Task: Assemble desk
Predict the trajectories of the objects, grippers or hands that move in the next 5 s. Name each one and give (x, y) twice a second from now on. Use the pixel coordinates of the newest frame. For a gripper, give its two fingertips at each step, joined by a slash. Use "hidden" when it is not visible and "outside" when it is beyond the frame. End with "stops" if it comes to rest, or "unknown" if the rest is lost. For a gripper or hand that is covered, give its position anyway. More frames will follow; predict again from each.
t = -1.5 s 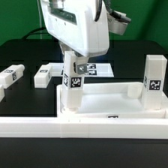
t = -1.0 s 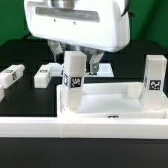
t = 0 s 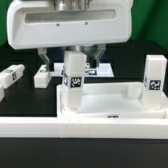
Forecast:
white desk leg: (73, 81) (71, 81) (69, 81) stops
gripper: (53, 70)/(89, 67) (60, 70)/(81, 67) (61, 70)/(77, 68) (60, 69)/(76, 69) (62, 68)/(75, 71) (65, 67)/(74, 72) (66, 67)/(75, 73) (64, 65)/(87, 73) (53, 67)/(87, 71) (48, 70)/(84, 68) (53, 71)/(80, 68)

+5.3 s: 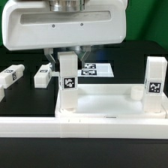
gripper: (59, 70)/(75, 69) (60, 69)/(76, 70) (63, 68)/(75, 72) (66, 68)/(72, 73) (62, 66)/(79, 75) (55, 68)/(85, 73) (51, 71)/(87, 70) (50, 73)/(86, 69) (60, 72)/(76, 70) (61, 71)/(77, 71) (65, 70)/(76, 73)

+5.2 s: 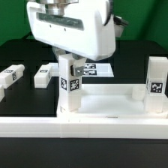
gripper: (66, 70)/(75, 74) (63, 69)/(77, 75) (55, 69)/(84, 74) (50, 71)/(85, 72) (50, 74)/(85, 70) (57, 73)/(77, 70) (60, 72)/(76, 72) (63, 71)/(76, 73) (65, 71)/(74, 74) (56, 69)/(84, 76) (52, 71)/(87, 74)

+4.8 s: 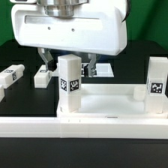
gripper: (54, 70)/(86, 74) (52, 73)/(88, 72) (53, 75)/(82, 70) (61, 74)/(75, 71) (61, 72)/(77, 73) (63, 72)/(77, 75) (64, 72)/(76, 75) (54, 71)/(88, 75) (53, 73)/(89, 73) (54, 76)/(86, 70) (59, 75)/(77, 71)

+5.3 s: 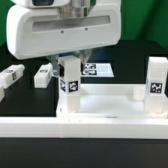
gripper: (61, 75)/(75, 72) (63, 73)/(78, 73) (63, 73)/(77, 75) (65, 72)/(76, 76) (56, 71)/(87, 76) (53, 73)/(88, 74) (51, 77)/(85, 72) (51, 79)/(80, 71) (59, 77)/(72, 73) (58, 76)/(74, 74) (60, 75)/(76, 76)

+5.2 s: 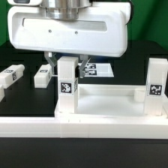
gripper: (60, 74)/(76, 76) (54, 74)/(82, 77) (61, 56)/(93, 59) (68, 52)/(98, 55) (75, 51)/(103, 55) (79, 49)/(105, 54) (87, 54)/(104, 63) (93, 53)/(103, 62) (97, 62)/(107, 72) (100, 64)/(107, 74) (99, 67)/(103, 77)

